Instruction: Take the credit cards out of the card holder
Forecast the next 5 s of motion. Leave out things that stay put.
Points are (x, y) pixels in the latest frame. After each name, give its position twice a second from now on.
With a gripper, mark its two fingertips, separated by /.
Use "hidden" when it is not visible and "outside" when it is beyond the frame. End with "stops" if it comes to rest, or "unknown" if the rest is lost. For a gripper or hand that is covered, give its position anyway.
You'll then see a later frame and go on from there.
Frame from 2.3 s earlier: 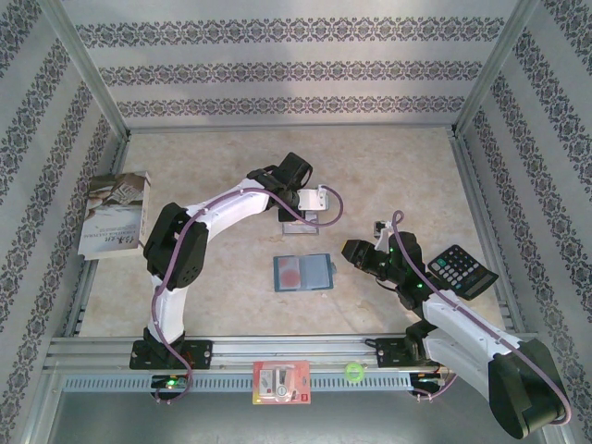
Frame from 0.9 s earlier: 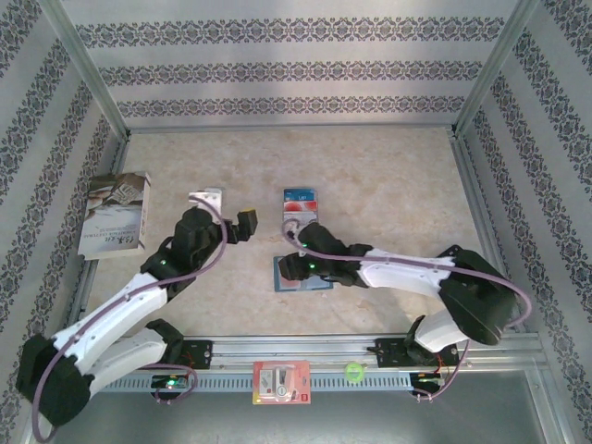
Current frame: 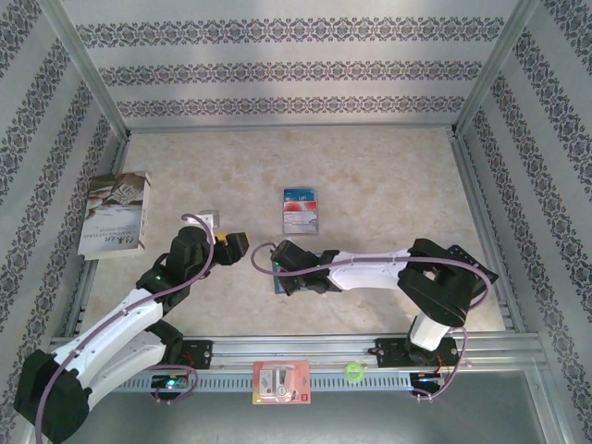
robot's left gripper: (226, 237)/(246, 236) (268, 264)/(271, 264) (281, 265)/(281, 265) (281, 270)/(281, 270) (282, 270)/(283, 271) (282, 270)/(283, 270) (283, 269)/(284, 269) (283, 260)/(287, 261) (280, 274)/(281, 275) stops
robot's right gripper: (288, 274)/(288, 274) (289, 271)/(289, 271) (290, 271)/(290, 271) (302, 270)/(302, 270) (320, 272)/(329, 272) (297, 266)/(300, 265) (305, 278)/(308, 278) (296, 269)/(301, 269) (297, 272)/(301, 273) stops

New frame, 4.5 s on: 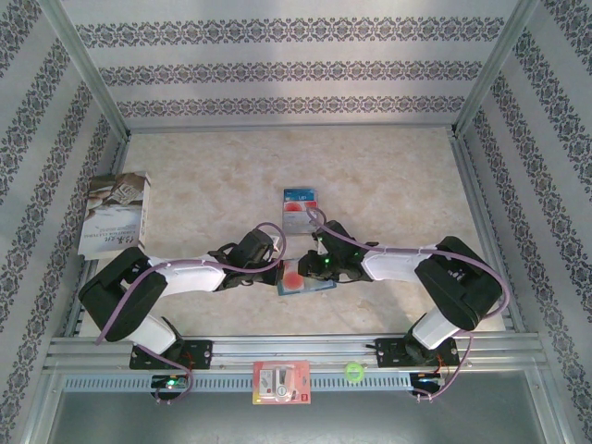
white card with red circles: (292, 275) (293, 275) (303, 273) (309, 271) (313, 268) (308, 255) (300, 254) (294, 255) (292, 255) (292, 247) (300, 218)
robot's left gripper: (282, 272)/(282, 272) (282, 271)/(283, 271) (283, 271)/(283, 271) (281, 270)/(285, 271) (279, 258)/(288, 261) (268, 251)/(279, 255) (276, 245)/(283, 250) (283, 242)/(286, 244) (285, 241)/(285, 241) (284, 238)/(285, 239) (257, 211)/(271, 216)
robot's right gripper: (300, 270)/(304, 272) (301, 271)/(301, 271) (313, 269)/(313, 269) (317, 266)/(317, 266) (318, 263)/(318, 263) (316, 249)/(316, 249) (308, 249)/(308, 249) (302, 250)/(302, 250) (298, 252)/(301, 251) (294, 251)/(294, 251) (299, 208)/(299, 208)

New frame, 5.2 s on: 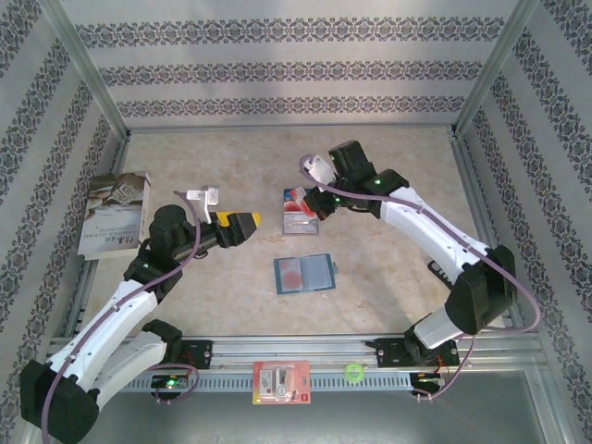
robot's left gripper: (242, 214)/(259, 216) (225, 220)/(246, 219) (216, 218)/(239, 216) (215, 219)/(238, 215) (215, 218)/(237, 214) (214, 219)/(237, 216) (214, 228)/(233, 222) (217, 237)/(234, 229) (219, 238)/(235, 231) (256, 261)/(262, 260) (278, 267)/(278, 267)
robot's right gripper: (306, 201)/(306, 201) (302, 198)/(302, 198) (299, 198)/(299, 198) (299, 200)/(299, 199) (298, 202)/(298, 199) (290, 184)/(295, 173) (292, 220)/(303, 214) (284, 284)/(294, 277) (286, 279)/(287, 278) (284, 269)/(285, 268) (285, 270)/(285, 270)

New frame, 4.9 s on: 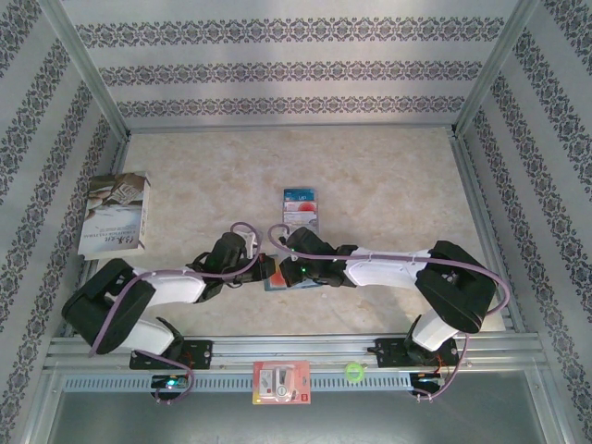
blue card holder wallet: (293, 271) (297, 271) (300, 272) (302, 272) (311, 272) stops
white card with red circles: (279, 272) (283, 272) (286, 273) (288, 273) (297, 273) (300, 273) (300, 273) (301, 273) (301, 272) (304, 272) (314, 271)
robot's left gripper: (277, 266)/(277, 266) (278, 267)/(278, 267) (278, 267)/(279, 267) (279, 268)/(279, 267) (279, 269)/(279, 269) (279, 268)/(279, 268) (295, 265)/(297, 265) (290, 272)/(291, 272) stops
robot's right gripper: (284, 270)/(284, 269) (300, 270)/(301, 270) (321, 267)/(332, 267) (297, 268)/(300, 268) (316, 271)/(321, 272) (303, 262)/(308, 263) (308, 263)/(314, 264) (306, 267)/(312, 268) (307, 268)/(310, 269) (313, 268)/(314, 268) (327, 264)/(327, 264)

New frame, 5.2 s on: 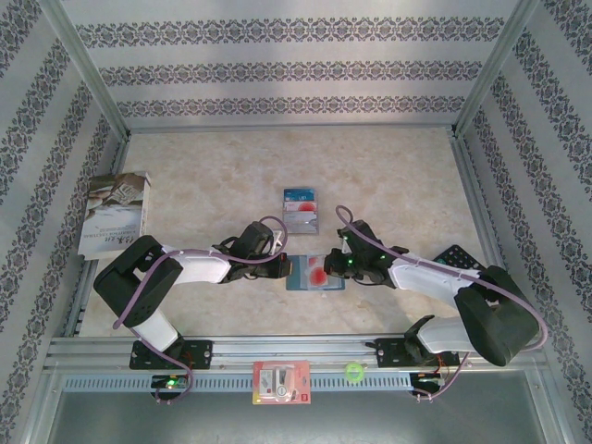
white card with red circles: (317, 271) (325, 264) (316, 271) hidden hidden (302, 212) stops
robot's left gripper: (289, 269)/(290, 269) (286, 266)/(291, 266) (279, 252)/(289, 253) (269, 255)/(279, 256) (256, 248)/(272, 248) (230, 246)/(256, 244) (221, 246)/(247, 242) stops
robot's right gripper: (325, 267)/(326, 267) (327, 258)/(328, 258) (316, 266)/(317, 266) (313, 266)/(313, 266) (296, 221)/(296, 221) (290, 202)/(290, 202) (293, 202)/(293, 202) (296, 199)/(296, 199) (295, 204)/(295, 204) (296, 205)/(296, 203) (292, 188)/(298, 174)

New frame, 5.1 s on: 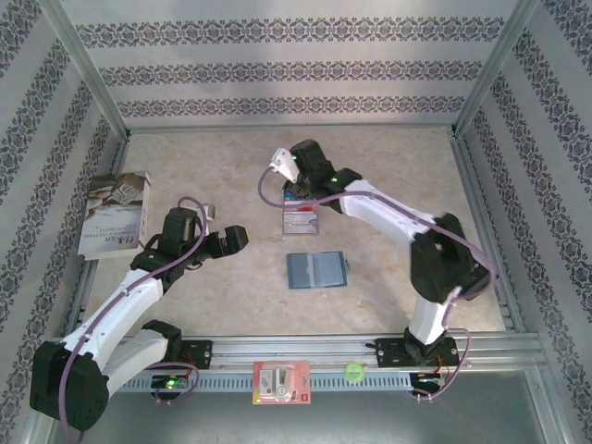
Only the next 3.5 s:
robot's left gripper: (220, 242)/(246, 236) (194, 210)/(225, 203) (171, 211)/(203, 211) stops
robot's right gripper: (291, 182)/(302, 165) (331, 194)/(366, 190) (373, 193)/(408, 201) (412, 205)/(445, 218) (401, 202)/(433, 209) (392, 202)/(424, 206) stops

